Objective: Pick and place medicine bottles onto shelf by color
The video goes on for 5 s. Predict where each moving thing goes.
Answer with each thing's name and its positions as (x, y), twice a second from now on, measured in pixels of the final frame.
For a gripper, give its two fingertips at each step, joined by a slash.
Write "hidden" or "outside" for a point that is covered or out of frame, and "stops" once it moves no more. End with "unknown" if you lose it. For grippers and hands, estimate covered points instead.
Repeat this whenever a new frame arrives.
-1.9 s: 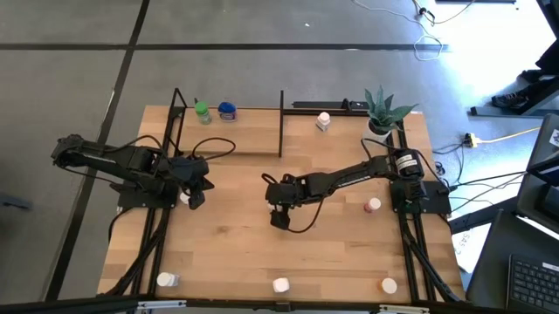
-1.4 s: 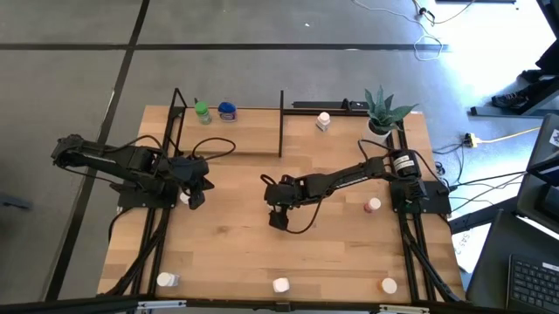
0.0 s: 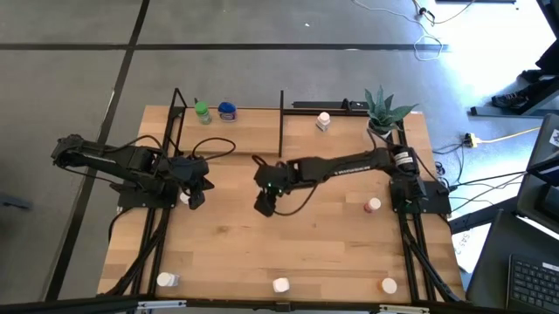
orange pill bottle with white cap: hidden (258, 151) (265, 118) (258, 106) (253, 126) (253, 128) (253, 131) (252, 135) stops
robot's right gripper: (258, 197)/(263, 187) (252, 156)/(259, 147) (258, 122)/(265, 115) (250, 110)/(257, 104) (247, 129)/(254, 122) (247, 140)/(250, 130) (248, 133)/(251, 123) (249, 138)/(251, 128) (249, 138)/(251, 127) (249, 140)/(251, 130) (252, 143)/(254, 134)

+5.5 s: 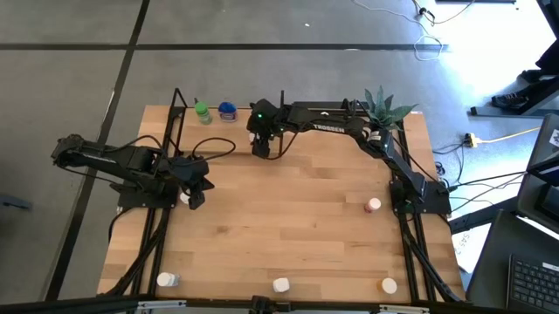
robot's right gripper: (251, 144)/(254, 135) (249, 145)/(253, 132) (246, 142)/(249, 128) (249, 140)/(253, 126) (260, 163)/(261, 150) (250, 156)/(250, 152) (249, 154)/(249, 154) (251, 152)/(251, 152) (252, 144)/(252, 144) (255, 133)/(255, 133) (256, 123)/(256, 123)

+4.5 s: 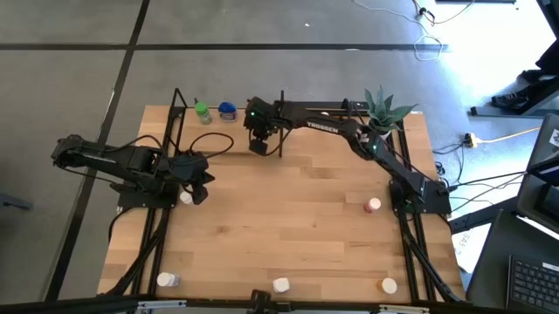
robot's left gripper: (216, 179)/(216, 179) (215, 179)/(215, 179) (215, 179)/(215, 179) (215, 179)/(215, 179) (214, 179)/(214, 179) (206, 179)/(206, 179) (205, 179)/(205, 179) (205, 182)/(205, 182) (207, 194)/(207, 194) (213, 193)/(213, 193) (213, 191)/(213, 191)
robot's right gripper: (255, 133)/(255, 133) (256, 123)/(256, 123) (257, 126)/(257, 126) (259, 121)/(259, 121) (258, 120)/(258, 120) (256, 120)/(256, 120) (281, 140)/(281, 140) (297, 167)/(297, 167) (312, 154)/(312, 154) (331, 174)/(331, 174) (332, 169)/(333, 166)

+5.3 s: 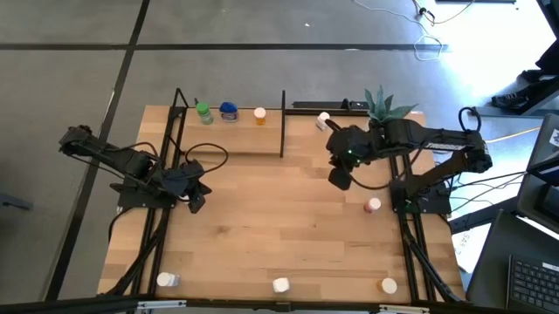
robot's left gripper: (213, 191)/(213, 191) (213, 191)/(213, 191) (213, 191)/(213, 191) (224, 172)/(224, 172) (223, 162)/(223, 162) stops
robot's right gripper: (329, 163)/(331, 159) (323, 146)/(326, 143) (322, 145)/(325, 143) (322, 141)/(325, 139) (320, 140)/(323, 138) (320, 140)/(323, 138) (319, 139)/(322, 137) (313, 137)/(316, 136) (301, 128)/(304, 127) (306, 127)/(310, 127) (311, 125)/(321, 121)

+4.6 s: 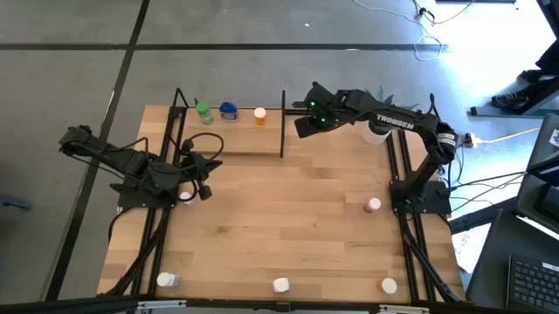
robot's right gripper: (309, 128)/(314, 127) (310, 125)/(323, 119) (314, 124)/(331, 116) (315, 121)/(330, 113) (317, 124)/(331, 115) (318, 122)/(332, 113) (318, 124)/(332, 115) (317, 123)/(331, 114) (316, 126)/(330, 117) (318, 125)/(328, 118) (319, 125)/(325, 121)

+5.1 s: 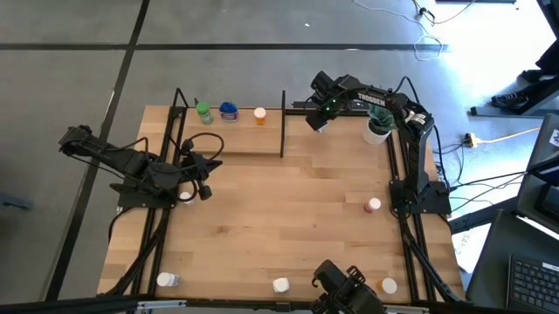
white medicine bottle: (321, 124) (321, 124) (321, 125) (322, 126) hidden hidden (288, 110) (263, 118) (258, 123) (258, 127) (258, 131)
robot's left gripper: (223, 162)/(223, 162) (223, 162)/(223, 162) (223, 162)/(223, 162) (223, 162)/(223, 162) (223, 162)/(223, 162) (223, 160)/(223, 160) (223, 160)/(223, 160) (221, 157)/(221, 157) (217, 152)/(217, 152) stops
robot's right gripper: (318, 125)/(325, 120) (318, 125)/(324, 121) (320, 127)/(326, 123) (320, 127)/(327, 123) (323, 125)/(328, 119) (319, 113)/(324, 105) (291, 118)/(294, 108) (264, 125)/(266, 115) (258, 135)/(259, 126) (257, 139)/(259, 130) (260, 136)/(262, 127)

